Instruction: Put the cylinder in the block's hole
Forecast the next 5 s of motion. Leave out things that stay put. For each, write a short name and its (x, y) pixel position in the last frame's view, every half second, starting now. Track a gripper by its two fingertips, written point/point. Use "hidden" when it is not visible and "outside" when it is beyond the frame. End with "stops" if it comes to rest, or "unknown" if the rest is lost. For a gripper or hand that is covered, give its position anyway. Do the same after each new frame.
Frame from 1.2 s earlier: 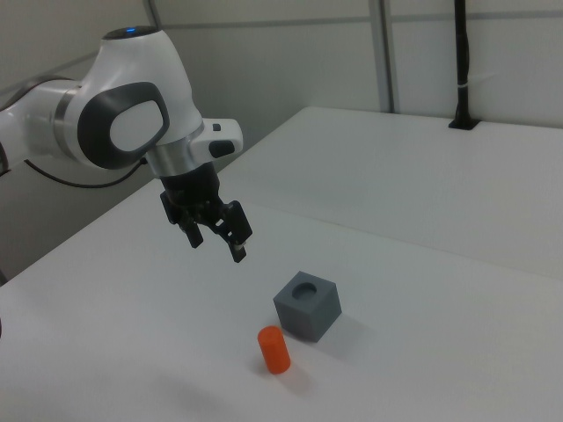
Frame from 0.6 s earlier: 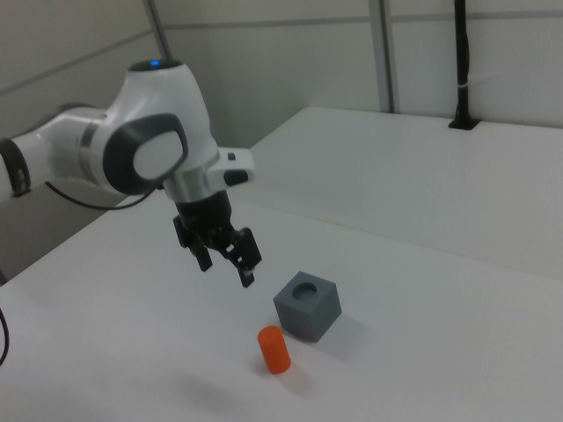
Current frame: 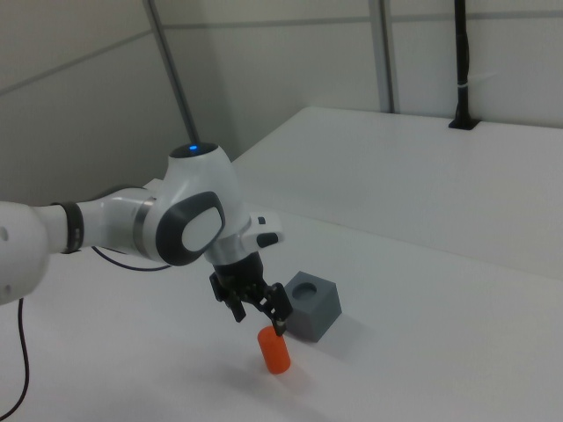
orange cylinder: (274, 350) (277, 351) (280, 351) (284, 323) (289, 257) (294, 268) (299, 276) stops
gripper: (281, 332)/(243, 319) (292, 349)/(255, 337) (286, 350)/(264, 343) (287, 329)/(266, 323) (294, 253)/(273, 248) (306, 267)/(286, 262) (302, 272)/(282, 267) (301, 271)/(281, 267) (303, 276)/(283, 272) (310, 276)/(275, 268) (290, 250)/(253, 241)

